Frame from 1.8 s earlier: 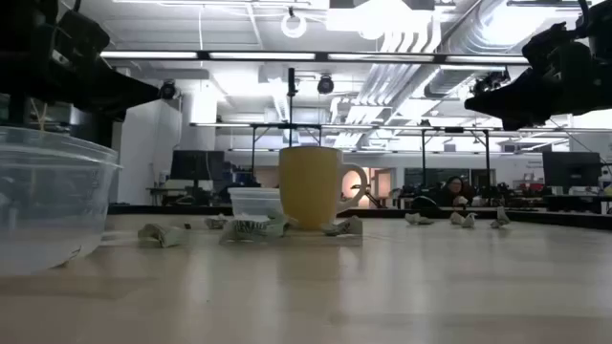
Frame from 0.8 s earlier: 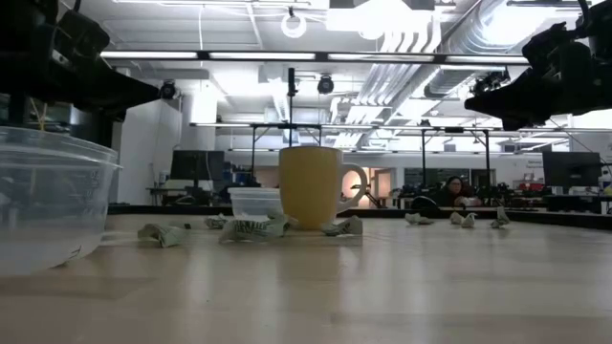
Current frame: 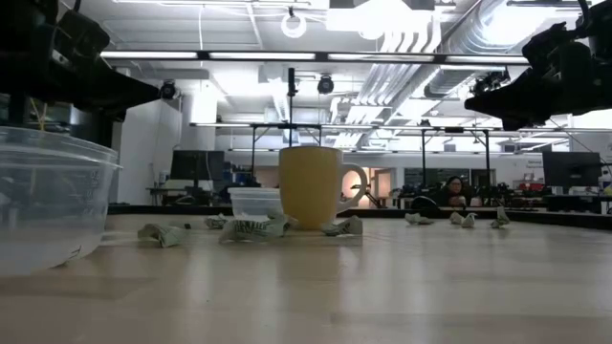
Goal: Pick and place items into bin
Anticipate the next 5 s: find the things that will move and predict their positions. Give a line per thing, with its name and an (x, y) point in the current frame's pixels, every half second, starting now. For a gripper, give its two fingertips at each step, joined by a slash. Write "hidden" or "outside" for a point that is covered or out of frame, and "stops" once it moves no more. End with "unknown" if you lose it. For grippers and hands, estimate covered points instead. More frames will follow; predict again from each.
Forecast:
robot's right gripper: (465, 106)/(465, 106) (465, 106)/(465, 106) (465, 106)/(465, 106) (465, 106)/(465, 106) (465, 106)/(465, 106) (465, 105)/(465, 105) (461, 90)/(461, 90) (438, 88)/(440, 93) (407, 153)/(412, 152) (406, 202)/(409, 200) (409, 226)/(409, 223)

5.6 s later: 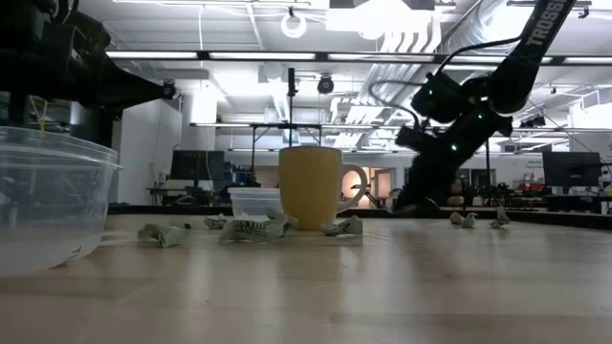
crumpled paper scrap: (407, 208) (331, 132) (272, 143) (268, 171) (264, 199) (262, 210) stops
crumpled paper scrap: (457, 219) (457, 219) (457, 219) (457, 219) (457, 219) (456, 219) (451, 216) (429, 203) (396, 186) (324, 160) (274, 147)
robot's right gripper: (389, 207)/(389, 207) (317, 132)/(317, 132) (263, 142)/(263, 142) (262, 151)/(265, 152) (375, 160)/(380, 160) (455, 212)/(462, 208) (454, 223)/(462, 219) (456, 225)/(460, 223) (375, 180)/(375, 180) (282, 111)/(282, 112) (268, 142)/(268, 142)

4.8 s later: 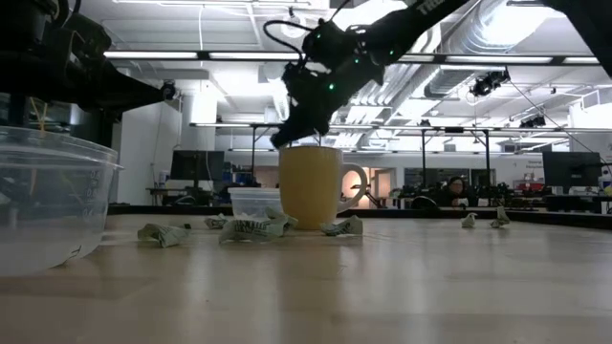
crumpled paper scrap: (280, 145) (268, 141) (256, 180) (251, 208) stops
crumpled paper scrap: (469, 221) (469, 221) (469, 221) (469, 221) (469, 221) (469, 221) (469, 221) (471, 221) (476, 221) (477, 219) (459, 209)
robot's right gripper: (273, 142)/(273, 142) (262, 132)/(262, 132) (260, 129)/(264, 131) (367, 139)/(371, 139) (452, 193)/(456, 190) (454, 207)/(463, 203) (453, 210)/(464, 206) (465, 226)/(477, 221) (473, 228)/(487, 223) (471, 228)/(485, 225) (473, 228)/(479, 227)

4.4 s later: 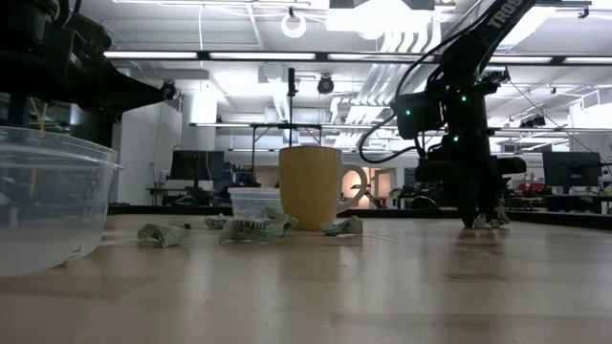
crumpled paper scrap: (480, 221) (463, 211) (445, 202) (377, 157) (299, 127) (271, 166) (261, 206) stops
robot's right gripper: (474, 228)/(488, 224) (472, 228)/(480, 226) (469, 227)/(470, 227) (368, 165)/(369, 165) (288, 125)/(288, 125) (263, 148)/(263, 148) (298, 151)/(305, 154) (407, 155)/(416, 149) (466, 176)/(485, 173) (482, 206)/(502, 203) (487, 212)/(503, 209)

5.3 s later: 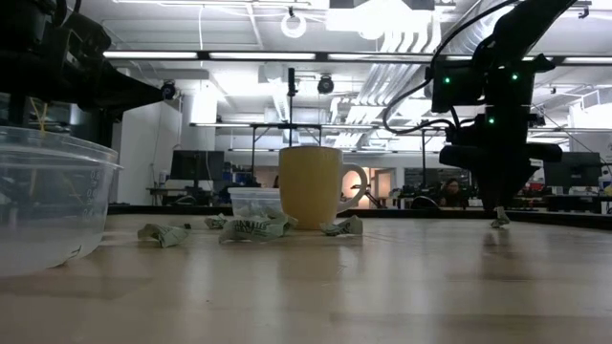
crumpled paper scrap: (500, 219) (500, 219) (500, 219) (503, 218) (432, 170) (362, 123) (297, 129) (263, 180) (256, 204) stops
robot's right gripper: (489, 211)/(500, 209) (490, 212)/(502, 209) (491, 220)/(509, 216) (492, 223)/(507, 220) (491, 221)/(494, 221) (359, 125)/(359, 126) (295, 138)/(296, 138) (263, 148)/(266, 149) (230, 126)/(231, 132) (218, 172)/(219, 170) (209, 176)/(210, 171)

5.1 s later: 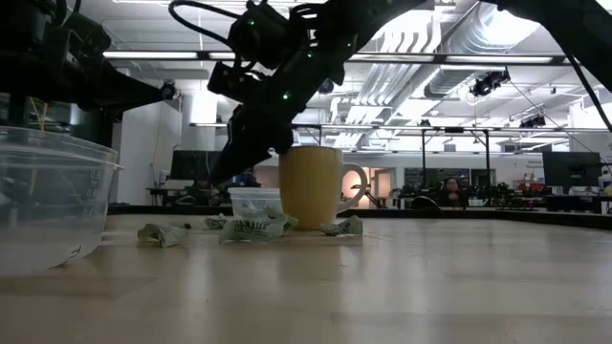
crumpled paper scrap: (217, 222) (217, 222) (217, 222) (217, 222) (217, 222) hidden hidden hidden (245, 204) stops
yellow mug: (318, 188) (320, 188) (326, 188) (332, 188) stops
robot's right gripper: (209, 179)/(210, 174) (210, 210)/(211, 202) (235, 222)/(235, 212) (183, 189)/(186, 181) (205, 224)/(206, 213) (222, 232)/(222, 225) (217, 197)/(217, 197) (236, 172)/(236, 172) (220, 169)/(229, 167) (218, 177)/(223, 170) (263, 181)/(262, 179)

